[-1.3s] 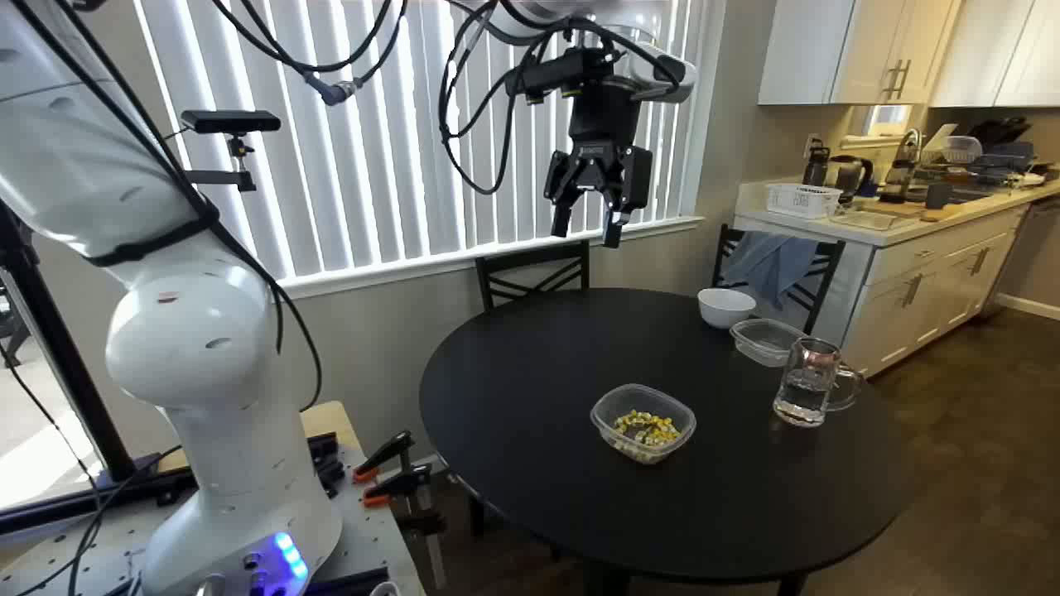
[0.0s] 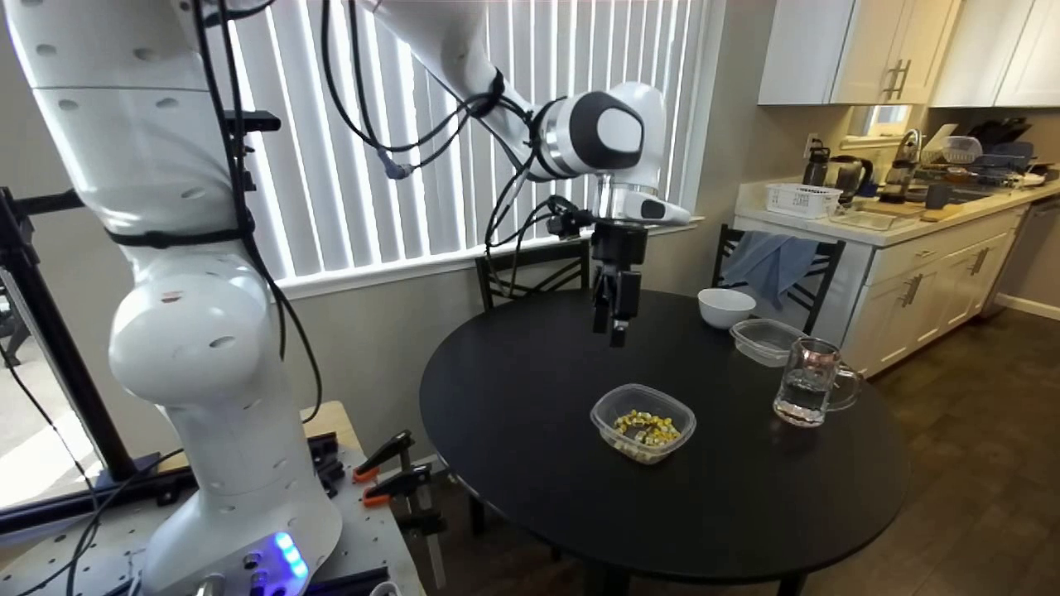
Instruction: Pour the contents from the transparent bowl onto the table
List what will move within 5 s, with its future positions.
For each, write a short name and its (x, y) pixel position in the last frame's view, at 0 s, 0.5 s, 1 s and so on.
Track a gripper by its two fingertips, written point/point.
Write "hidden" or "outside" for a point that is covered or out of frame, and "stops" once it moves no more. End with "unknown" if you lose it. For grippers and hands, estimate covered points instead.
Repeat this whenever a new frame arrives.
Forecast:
transparent plastic bowl: (643, 422) (643, 422) (643, 422) (643, 422) (643, 422) (643, 421) (644, 416) (646, 412) (641, 390) (635, 356) (630, 320)
yellow wrapped candies: (646, 430) (646, 430) (646, 430) (646, 430) (646, 430) (646, 429) (647, 424) (647, 419) (642, 399) (636, 367) (631, 331)
gripper: (616, 345)/(601, 333) (594, 379)/(581, 362) (588, 384)/(562, 370) (589, 384)/(562, 371) (615, 393)/(590, 374) (626, 407)/(599, 389) (623, 403)/(608, 395) (618, 409)/(616, 409) (624, 372)/(622, 371) (620, 335)/(619, 333) (613, 289)/(612, 287)

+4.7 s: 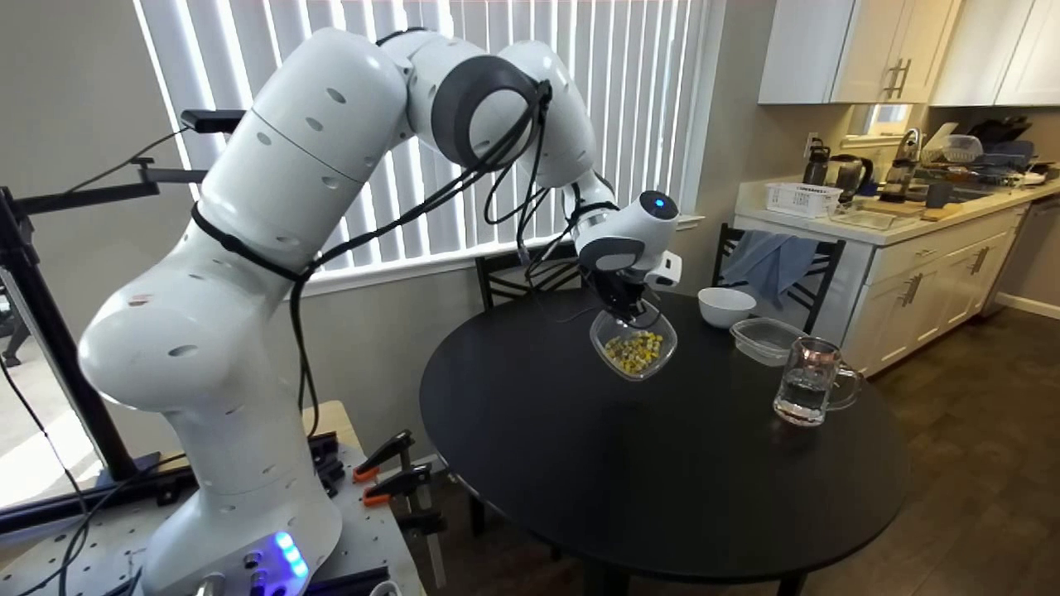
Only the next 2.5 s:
transparent plastic bowl: (633, 339) (627, 306) (614, 308) (585, 308) (582, 311) (586, 323)
yellow wrapped candies: (634, 351) (627, 316) (613, 326) (600, 371) (601, 377) (601, 380)
gripper: (617, 313)/(615, 311) (609, 275)/(608, 274) (593, 281)/(591, 280) (566, 277)/(565, 276) (567, 278)/(566, 276) (572, 295)/(571, 294)

